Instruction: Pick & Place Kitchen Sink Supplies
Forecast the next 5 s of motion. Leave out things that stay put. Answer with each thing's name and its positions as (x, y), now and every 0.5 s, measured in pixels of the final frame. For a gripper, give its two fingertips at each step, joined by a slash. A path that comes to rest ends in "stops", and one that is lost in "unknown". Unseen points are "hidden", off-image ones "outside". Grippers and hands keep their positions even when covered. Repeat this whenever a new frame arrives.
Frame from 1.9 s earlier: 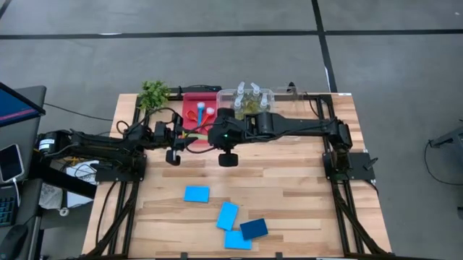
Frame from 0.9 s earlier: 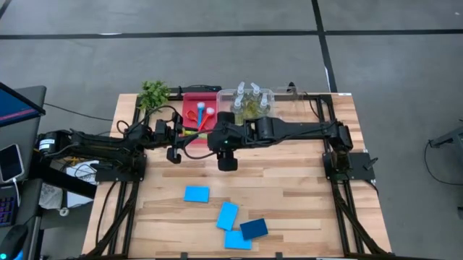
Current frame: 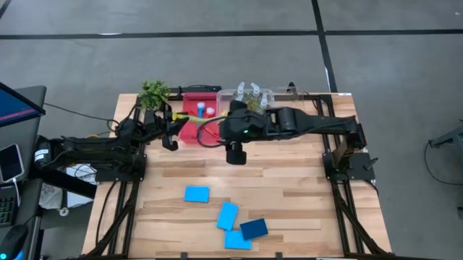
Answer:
yellow-green dish brush: (200, 118) (194, 105) (185, 94) (192, 112) (196, 129) (197, 132) (193, 130) (200, 121) stops
left gripper: (187, 114)/(190, 118) (179, 103)/(182, 106) (172, 95)/(175, 96) (181, 108)/(184, 110) (187, 120)/(189, 123) (188, 121)/(191, 124) (185, 116)/(190, 121) (189, 122)/(194, 128) (192, 133)/(195, 140) (195, 141)/(197, 148) (199, 155)/(200, 163)
right gripper: (223, 123)/(223, 140) (233, 122)/(233, 139) (234, 127)/(234, 144) (234, 127)/(234, 144) (234, 127)/(234, 144) (233, 127)/(233, 144) (232, 127)/(232, 144) (232, 127)/(232, 144) (237, 130)/(236, 146) (239, 136)/(238, 152) (237, 156)/(235, 170)

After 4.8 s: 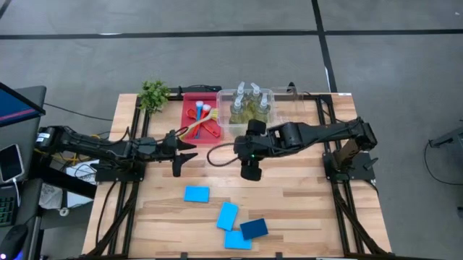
left gripper: (197, 147)/(198, 154) (203, 168)/(203, 176) (209, 189)/(208, 198) (213, 207)/(211, 216) stops
right gripper: (237, 142)/(235, 157) (238, 177)/(235, 191) (240, 212)/(235, 225) (242, 240)/(236, 252) (244, 236)/(239, 249) (246, 232)/(243, 245) (248, 228)/(244, 242) (247, 222)/(243, 235) (246, 220)/(241, 233) (250, 223)/(245, 233) (250, 230)/(248, 237)

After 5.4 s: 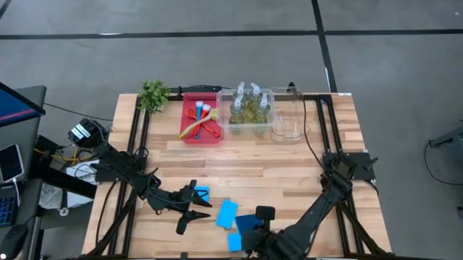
blue sponge with dark scouring side: (250, 224) (248, 196) (257, 147) (297, 118) (303, 111) (297, 112) (293, 115) (292, 118) stops
left gripper: (213, 207)/(211, 216) (213, 204)/(212, 214) (215, 199)/(213, 208) (221, 182)/(221, 191) (227, 162)/(229, 170) (229, 155)/(230, 162) (229, 154)/(230, 161) (226, 165)/(226, 172) (219, 190)/(218, 198) (217, 211)/(215, 218) (219, 216)/(217, 224)
right gripper: (252, 228)/(250, 234) (255, 203)/(251, 207) (265, 153)/(260, 157) (302, 122)/(297, 126) (307, 115)/(302, 118) (300, 115)/(295, 117) (298, 117)/(288, 119) (291, 131)/(278, 134) (270, 162)/(263, 167) (255, 190)/(252, 196) (247, 219)/(245, 225)

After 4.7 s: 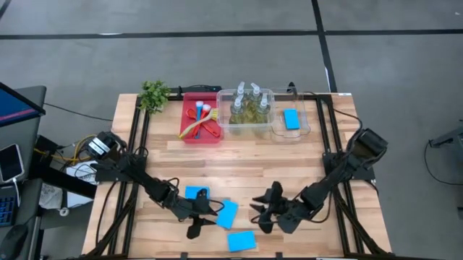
blue sponge: (242, 241) (242, 241) (240, 240) (239, 239) (242, 237) (247, 233) (249, 230) (251, 220) (250, 190) (260, 140) (289, 111)
left gripper: (218, 215)/(216, 223) (219, 217)/(218, 225) (218, 218)/(217, 226) (218, 218)/(217, 226) (218, 218)/(217, 226) (218, 218)/(217, 226) (218, 218)/(218, 226) (219, 216)/(219, 224) (217, 203)/(216, 211) (199, 161)/(199, 170) (192, 149)/(194, 157)
right gripper: (252, 199)/(249, 204) (244, 233)/(243, 239) (242, 231)/(242, 238) (241, 229)/(240, 237) (243, 227)/(242, 234) (249, 225)/(248, 231) (252, 225)/(251, 230) (256, 217)/(254, 222) (258, 187)/(256, 193) (269, 138)/(266, 143) (296, 111)/(293, 115)

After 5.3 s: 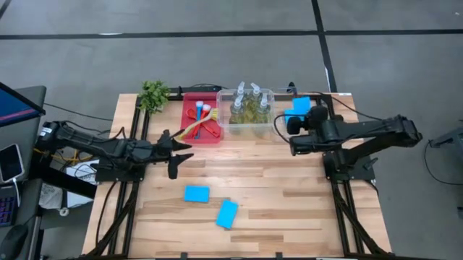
blue sponge: (302, 110) (294, 108) (291, 107) (289, 109) (289, 113) stops
left gripper: (192, 146)/(195, 154) (191, 135)/(195, 142) (192, 136)/(195, 143) (192, 136)/(195, 143) (191, 138)/(194, 145) (190, 142)/(193, 148) (190, 143)/(193, 149) (191, 146)/(194, 152) (191, 150)/(194, 156) (192, 154)/(193, 161) (192, 159)/(193, 166)
right gripper: (307, 112)/(303, 115) (299, 110)/(295, 113) (295, 108)/(291, 111) (293, 109)/(289, 112) (293, 112)/(288, 115) (295, 112)/(282, 116) (298, 110)/(283, 115) (296, 115)/(282, 122) (279, 129)/(269, 135) (262, 143)/(256, 149) (249, 157)/(246, 163)

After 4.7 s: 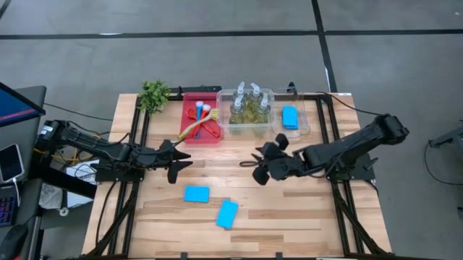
blue sponge: (226, 214) (226, 214) (226, 214) (226, 214) (226, 214) (229, 209) (245, 183) (246, 183) (246, 183) (245, 183) (252, 182)
left gripper: (192, 156)/(193, 162) (192, 162)/(192, 168) (190, 173)/(190, 181) (195, 184)/(195, 191) (196, 194)/(195, 202) stops
right gripper: (255, 148)/(251, 154) (245, 162)/(242, 170) (244, 186)/(243, 193) (232, 200)/(231, 207) (229, 208)/(228, 215) (232, 206)/(230, 212) (250, 184)/(248, 188) (264, 182)/(256, 190) (246, 186)/(244, 193) (247, 180)/(242, 189) (255, 178)/(249, 186)

